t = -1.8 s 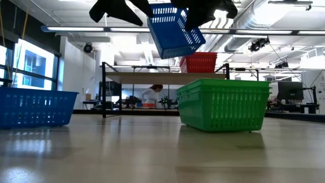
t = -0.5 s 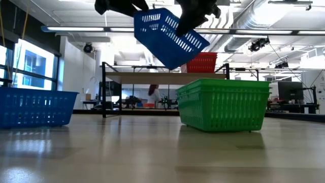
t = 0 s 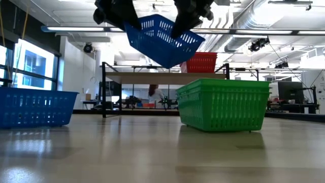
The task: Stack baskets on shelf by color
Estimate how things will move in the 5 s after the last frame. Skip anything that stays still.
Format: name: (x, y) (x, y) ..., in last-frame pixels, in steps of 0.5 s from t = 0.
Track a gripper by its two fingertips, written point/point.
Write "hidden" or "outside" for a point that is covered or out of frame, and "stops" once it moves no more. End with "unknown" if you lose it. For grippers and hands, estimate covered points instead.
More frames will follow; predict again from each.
blue plastic basket: (164, 40) (161, 40) (157, 38) (153, 37) (141, 32) (122, 24) (87, 31) (52, 38) (33, 59) (32, 80) (33, 88)
robot's left gripper: (134, 34)/(140, 30) (137, 36)/(138, 35) (133, 37)/(133, 37) (130, 37)/(130, 37) (129, 37)/(129, 37) (109, 28)/(109, 28) (70, 33)/(70, 33) (45, 48)/(45, 48) (34, 66)/(34, 66) (31, 81)/(31, 81) (36, 88)/(36, 88)
robot's right gripper: (173, 38)/(173, 38) (170, 37)/(170, 37) (167, 36)/(167, 36) (163, 34)/(163, 34) (157, 30)/(161, 33) (154, 5)/(159, 11) (158, 4)/(162, 11) (158, 4)/(162, 11) (157, 3)/(162, 10) stops

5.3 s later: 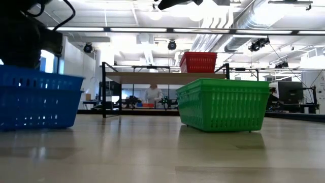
blue plastic basket: (34, 90) (32, 96) (30, 100) (29, 101) (30, 102) (30, 103) (35, 103) (48, 103) (53, 103) stops
blue plastic basket: (34, 108) (32, 106) (30, 106) (29, 107) (30, 107) (30, 107) (35, 107) (48, 107) (53, 107) stops
robot's left gripper: (36, 93)/(36, 93) (36, 98)/(36, 97) (37, 93)/(36, 90) (37, 87)/(36, 84) (14, 74)/(9, 70) (1, 89)/outside (24, 99)/(20, 102) (50, 100)/(49, 103) (42, 79)/(41, 81) outside outside

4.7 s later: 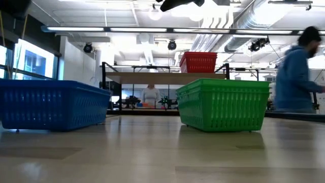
blue plastic basket: hidden hidden hidden hidden hidden hidden hidden (16, 25) (44, 24) (59, 35) (57, 57)
robot's left gripper: outside outside outside outside outside outside outside (15, 31)/(15, 30) (70, 22)/(70, 22) (83, 40)/(83, 40) (87, 58)/(87, 58)

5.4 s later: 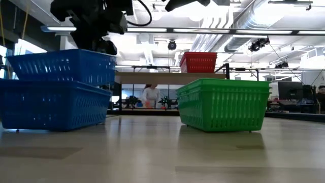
blue plastic basket: (63, 71) (56, 73) (59, 84) (57, 88) (55, 91) (52, 97) stops
robot's left gripper: (91, 67)/(91, 67) (88, 71)/(87, 71) (90, 75)/(89, 75) (91, 76)/(87, 73) (89, 76)/(86, 74) (85, 89)/(84, 88) (86, 87)/(79, 83) (92, 72)/(86, 69) (94, 42)/(87, 37) (81, 29)/(73, 23) (60, 31)/(49, 24)
robot's right gripper: (163, 2)/(168, 11) (166, 3)/(170, 12) (166, 3)/(170, 12) (166, 3)/(170, 12) (166, 3)/(170, 12) (166, 2)/(169, 11) (165, 1)/(170, 11) (181, 18)/(186, 25) (203, 34)/(211, 38) (215, 51)/(224, 53) (220, 49)/(231, 52)

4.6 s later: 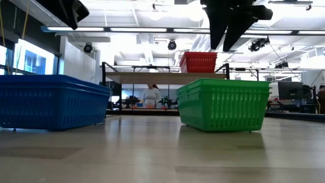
robot's left gripper: (77, 29)/(68, 23) (56, 31)/(45, 23) (52, 14)/(37, 4) (51, 20)/(36, 9) (51, 22)/(36, 10) (51, 22)/(36, 11) (51, 22)/(36, 11) (59, 25)/(46, 15) stops
robot's right gripper: (215, 50)/(225, 52) (221, 49)/(232, 52) (224, 49)/(237, 52) (242, 54)/(252, 54) (253, 52)/(261, 50) (248, 40)/(257, 40) (255, 46)/(265, 50) (229, 33)/(240, 46) outside/(206, 11) (201, 5)/(212, 20) (219, 59)/(234, 65)

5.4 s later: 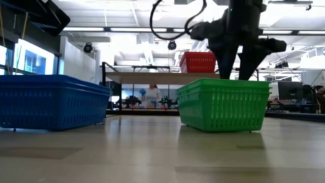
stack of green baskets: (223, 105) (223, 105) (216, 99) (189, 72) (162, 44) (157, 34) (152, 24) (157, 25) (156, 46) (161, 54) (164, 60)
robot's left gripper: (59, 25)/(47, 16) (59, 25)/(47, 16) (59, 25)/(47, 16) (59, 25)/(46, 16) (59, 26)/(47, 17) (65, 28)/(55, 20) (65, 28)/(55, 20) (65, 28)/(55, 20) (65, 28)/(55, 20) (64, 29)/(53, 21) (63, 31)/(53, 24)
robot's right gripper: (225, 85)/(240, 87) (234, 108)/(247, 107) (238, 107)/(239, 107) (214, 82)/(214, 82) (179, 52)/(179, 52) (164, 35)/(164, 35) (163, 32)/(163, 32) (166, 30)/(166, 30) (168, 51)/(168, 51) (174, 63)/(175, 63) (175, 63)/(177, 64)

